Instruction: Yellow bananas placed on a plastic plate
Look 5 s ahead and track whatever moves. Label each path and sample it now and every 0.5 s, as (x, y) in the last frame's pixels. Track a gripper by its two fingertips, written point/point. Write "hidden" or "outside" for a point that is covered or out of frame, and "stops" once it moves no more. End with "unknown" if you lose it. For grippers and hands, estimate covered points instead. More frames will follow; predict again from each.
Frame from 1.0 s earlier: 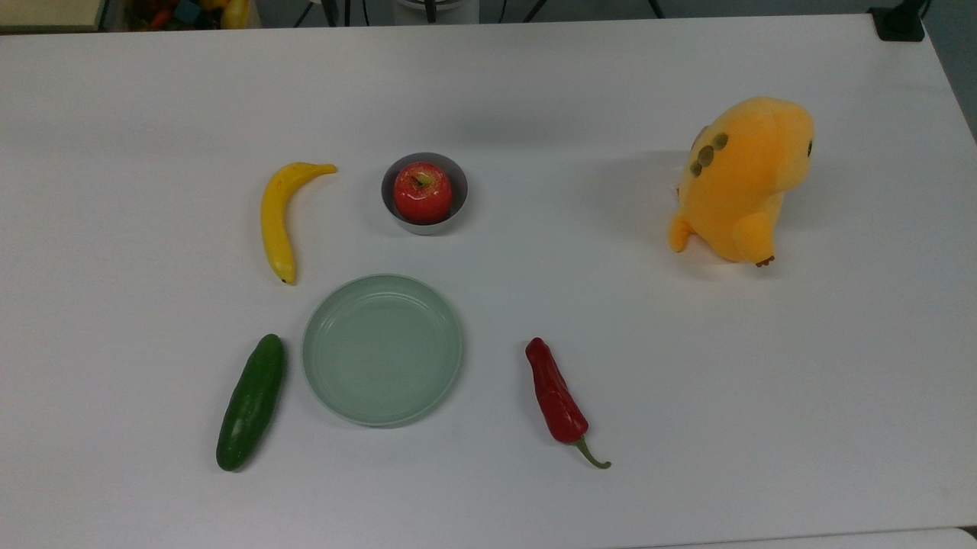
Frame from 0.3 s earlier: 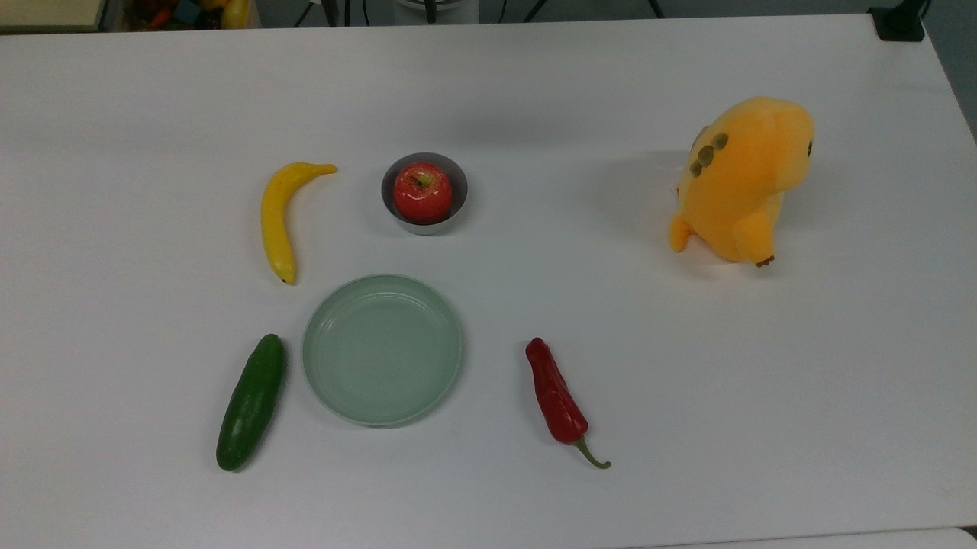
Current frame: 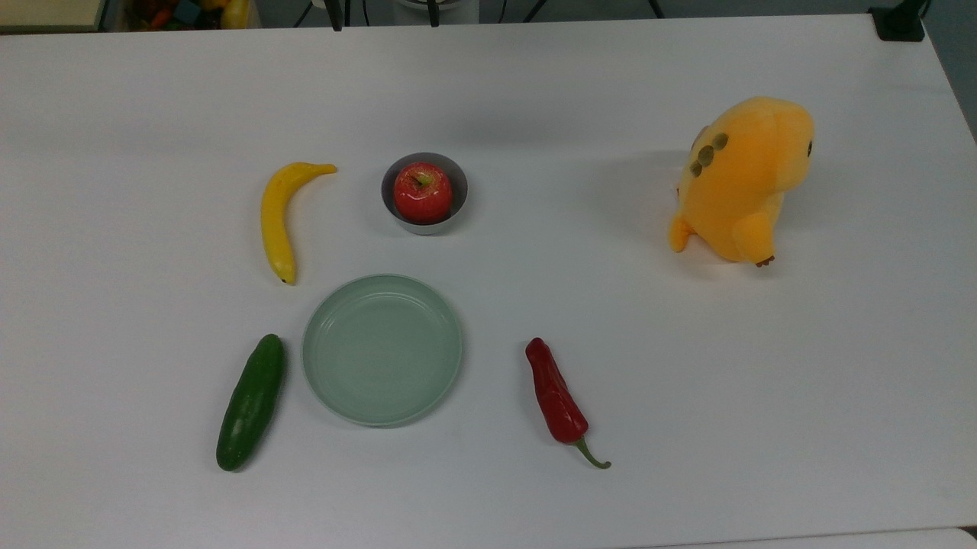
yellow banana: (281, 212) (281, 212) (281, 212) (281, 212) (281, 212) (281, 212) (281, 212) (281, 212) (274, 213) (253, 209) (229, 212)
gripper: (342, 26)/(429, 22) (351, 33)/(433, 28) (354, 45)/(431, 36) (352, 56)/(424, 49) (313, 88)/(381, 88) (257, 155)/(323, 162) (239, 186)/(303, 196) (238, 199)/(294, 209) (257, 207)/(278, 210) (238, 202)/(259, 206) (215, 202)/(237, 207)

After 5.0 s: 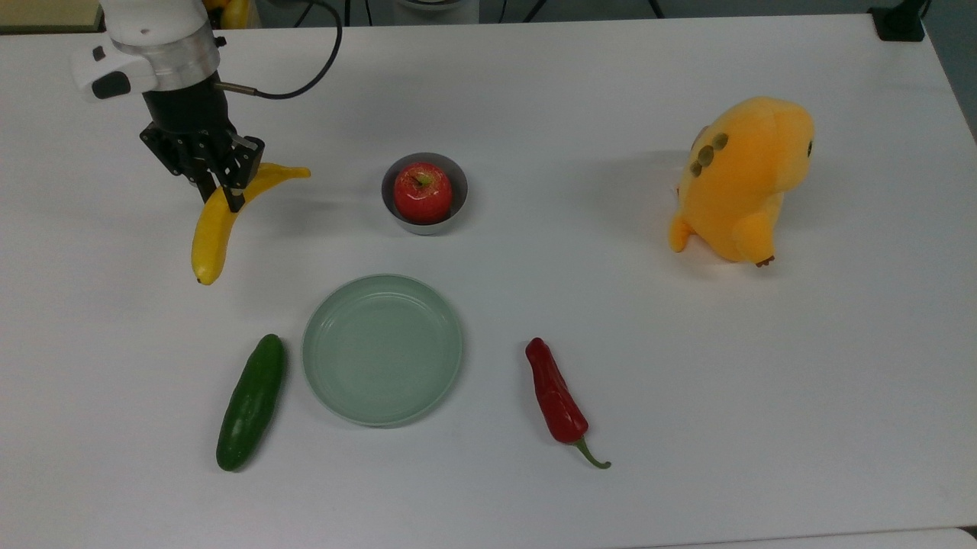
yellow banana: (227, 212) (255, 241) (306, 295) (350, 330) (365, 343) stops
gripper: (215, 203)/(237, 208) (242, 225)/(264, 229) (295, 289)/(316, 294) (339, 320)/(360, 324) (335, 321)/(376, 329) (311, 298)/(378, 309) (282, 152)/(353, 166) (252, 11)/(322, 41) outside/(398, 4) outside/(471, 5) (366, 35)/(452, 29)

